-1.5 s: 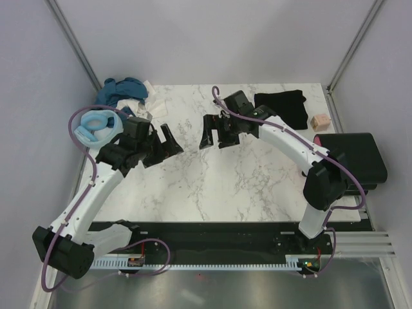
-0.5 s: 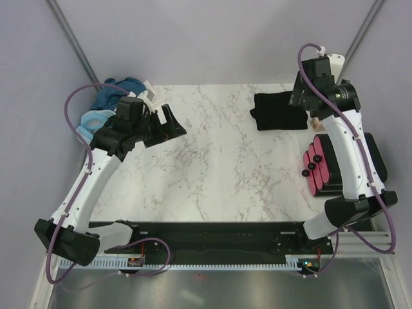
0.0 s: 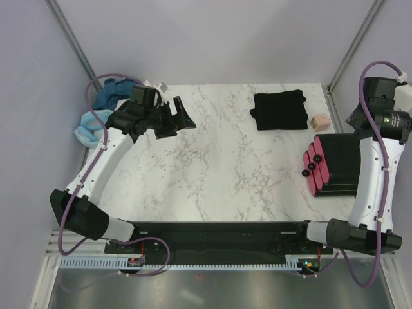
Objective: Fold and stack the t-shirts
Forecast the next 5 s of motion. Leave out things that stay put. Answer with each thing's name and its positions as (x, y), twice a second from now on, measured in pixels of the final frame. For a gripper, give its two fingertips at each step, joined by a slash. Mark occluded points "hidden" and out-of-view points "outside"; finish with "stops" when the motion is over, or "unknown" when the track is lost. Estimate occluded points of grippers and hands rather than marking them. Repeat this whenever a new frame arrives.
black drawer unit with pink drawers: (344, 164) (344, 164) (344, 164) (344, 164) (340, 164) (312, 166) (279, 168) (246, 171) (221, 173) stops
robot's left gripper: (177, 133)/(194, 125) (188, 131)/(206, 125) (188, 136)/(205, 130) (186, 140)/(203, 134) (185, 141)/(203, 136) (184, 136)/(202, 130) (181, 144)/(195, 140) (189, 151)/(203, 148) (188, 153)/(205, 149) (188, 154)/(205, 153) (192, 152)/(208, 152)
robot's right gripper: (364, 126)/(389, 143) (367, 147)/(386, 164) (375, 146)/(392, 162) (380, 150)/(394, 166) (383, 154)/(387, 159) (353, 157)/(353, 157) (314, 163)/(314, 163) (266, 154)/(266, 154) (233, 153)/(234, 153) (257, 116)/(269, 123) (258, 176)/(270, 182)

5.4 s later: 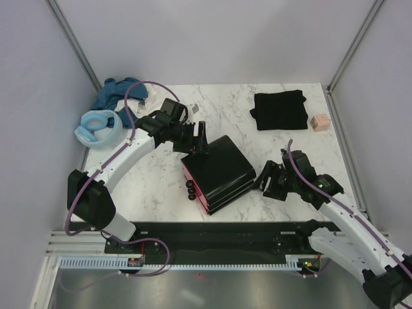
black drawer unit with pink drawers: (218, 174) (218, 174) (209, 169) (206, 164) (204, 157) (203, 150) (201, 143) (207, 142) stops
robot's left gripper: (193, 152)/(209, 152) (194, 151)/(210, 151) (191, 144)/(207, 144) (191, 138)/(206, 140) (182, 136)/(196, 137) (175, 142)/(189, 142) (175, 143)/(187, 141) (180, 142)/(190, 141) stops
robot's right gripper: (250, 188)/(262, 194) (235, 185)/(247, 189) (221, 180)/(231, 184) (219, 183)/(221, 183) (232, 154)/(232, 154) (222, 128)/(235, 128) (221, 124)/(232, 126) (209, 121)/(216, 123) (223, 118)/(233, 119) (231, 126)/(241, 129) (226, 125)/(236, 127)

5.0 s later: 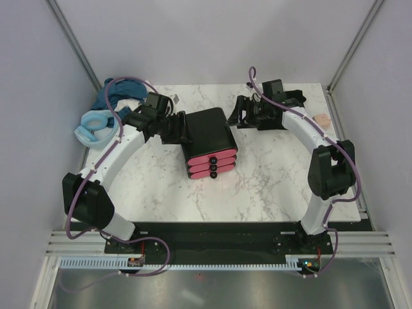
black drawer unit with pink drawers: (208, 142) (207, 142) (195, 142) (181, 151) (177, 155) (181, 159) (183, 163) (185, 167) (183, 166) (172, 161) (151, 161)
robot's left gripper: (181, 143)/(193, 141) (185, 143)/(185, 143) (175, 153)/(188, 150) (174, 172)/(187, 165) (174, 184)/(187, 174) (163, 167)/(178, 159) (152, 174)/(167, 166) (163, 181)/(177, 171) (164, 180)/(178, 169) (156, 176)/(166, 161) (130, 173)/(140, 158)
robot's right gripper: (226, 125)/(236, 127) (216, 127)/(225, 129) (199, 123)/(208, 123) (174, 128)/(183, 124) (171, 136)/(179, 132) (185, 134)/(193, 133) (191, 145)/(198, 146) (191, 148)/(198, 149) (185, 142)/(192, 145) (168, 136)/(175, 139) (147, 136)/(154, 139)

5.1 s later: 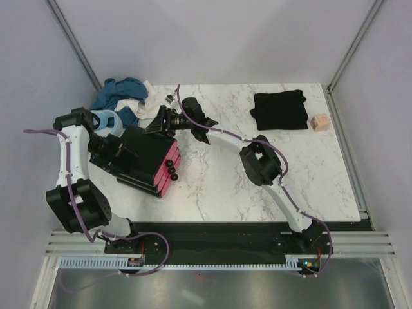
black drawer unit with pink drawers: (147, 161) (136, 161) (143, 163) (144, 163) (143, 163) (142, 163) (130, 167) (118, 170) (113, 170) stops
robot's left gripper: (126, 173)/(135, 157) (114, 172)/(123, 156) (110, 155)/(124, 143) (118, 153)/(133, 141) (119, 161)/(134, 149) (120, 166)/(136, 154) (114, 163)/(130, 152) (112, 158)/(128, 147) (110, 156)/(125, 145) (123, 147)/(139, 136) (128, 87)/(144, 77)
robot's right gripper: (143, 135)/(150, 139) (134, 136)/(138, 141) (164, 131)/(175, 132) (189, 165)/(201, 161) (196, 172)/(196, 172) (173, 161)/(173, 161) (153, 156)/(153, 156) (138, 155)/(138, 155) (131, 153)/(133, 152) (169, 124)/(178, 121) (207, 155)/(218, 152)

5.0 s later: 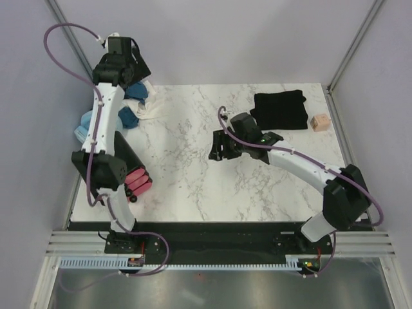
dark blue t-shirt: (121, 99) (121, 99) (121, 99) (121, 99) (121, 99) (121, 99) (121, 99) (123, 99) (128, 101) (133, 102) (145, 99)
white t-shirt: (144, 104) (144, 104) (144, 104) (144, 104) (144, 104) (144, 104) (144, 104) (145, 105) (149, 108) (153, 110) (158, 120)
robot's left gripper: (129, 82)/(144, 73) (118, 97)/(131, 88) (131, 119)/(142, 111) (131, 117)/(141, 109) (131, 114)/(141, 107) (126, 83)/(137, 73) (133, 98)/(142, 88) (139, 97)/(140, 95) (141, 95)/(141, 95) (141, 78)/(141, 78) (133, 47)/(133, 47)
robot's right gripper: (209, 157)/(220, 154) (220, 164)/(230, 163) (220, 164)/(231, 162) (221, 163)/(231, 162) (220, 166)/(231, 166) (217, 171)/(227, 171) (214, 169)/(224, 169) (215, 169)/(225, 169) (216, 170)/(225, 170) (215, 171)/(224, 171) (211, 169)/(219, 169)

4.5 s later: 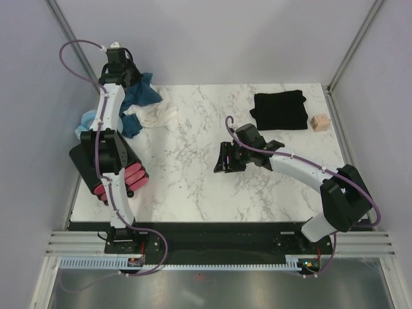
dark blue t-shirt: (134, 102) (146, 99) (158, 97) (170, 94) (184, 122) (198, 151) (210, 176) (211, 177) (211, 177) (204, 168) (199, 161)
white t-shirt: (154, 111) (158, 120) (162, 130) (167, 140) (167, 140) (167, 140) (167, 140) (167, 140) (167, 140) (152, 107) (122, 93)
robot's left gripper: (142, 76)/(142, 76) (130, 44)/(130, 44) (139, 35)/(139, 35) (152, 50)/(152, 50) (210, 151)/(210, 151) (186, 148)/(197, 150) (161, 121)/(176, 118) (158, 124)/(172, 120) (167, 136)/(167, 136) (148, 85)/(148, 85) (86, 47)/(86, 47)
robot's right gripper: (215, 171)/(224, 171) (211, 170)/(219, 170) (210, 174)/(218, 173) (213, 165)/(223, 164) (218, 146)/(228, 147) (221, 127)/(232, 127) (225, 142)/(237, 141) (231, 147)/(242, 147) (230, 148)/(241, 148) (229, 151)/(238, 152) (228, 155)/(237, 156)

